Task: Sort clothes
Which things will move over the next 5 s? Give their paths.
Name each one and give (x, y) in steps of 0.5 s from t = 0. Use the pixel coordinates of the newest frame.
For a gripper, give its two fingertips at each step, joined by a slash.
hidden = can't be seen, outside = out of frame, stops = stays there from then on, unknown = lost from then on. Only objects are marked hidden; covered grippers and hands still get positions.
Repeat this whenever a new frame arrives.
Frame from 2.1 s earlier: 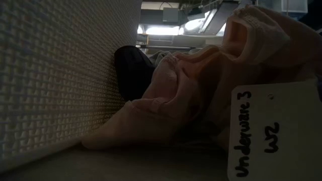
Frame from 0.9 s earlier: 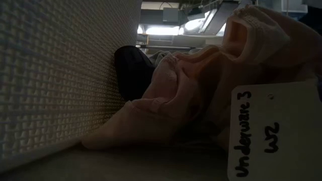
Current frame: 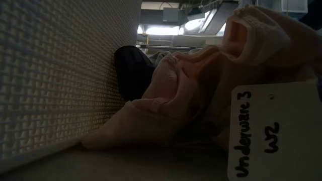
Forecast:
pink underwear with tag: (214, 88) (214, 88) (214, 88) (214, 88) (214, 88) (214, 88) (214, 88) (210, 84) (206, 79) (203, 78) (198, 76)
blue knit garment: hidden hidden hidden hidden hidden hidden hidden hidden (301, 138) (296, 138) (289, 137)
dark navy garment: (313, 43) (313, 43) (313, 43) (313, 43) (313, 43) (313, 43) (313, 43) (312, 44) (310, 47) (309, 48) (307, 50)

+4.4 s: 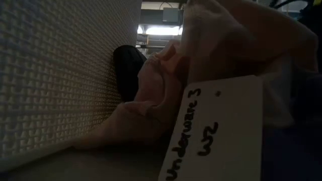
pink underwear with tag: (204, 78) (199, 77) (196, 75) (195, 75) (184, 74) (172, 73) (165, 73) stops
blue knit garment: (297, 138) (290, 137) (285, 137) (284, 137) (274, 138) (263, 139) (257, 140) stops
dark navy garment: (310, 47) (308, 50) (306, 51) (305, 49) (300, 51) (296, 52) (293, 53) stops

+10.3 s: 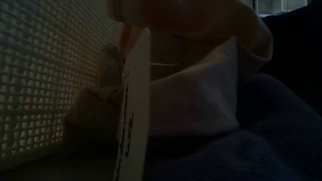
dark navy garment: (293, 53) (293, 53) (293, 53) (293, 53) (293, 53) (293, 53) (293, 53) (293, 53) (293, 53) (294, 54) (292, 45)
robot gripper: outside outside outside outside outside outside outside outside (269, 38)/(294, 33) (267, 39)/(281, 36) outside

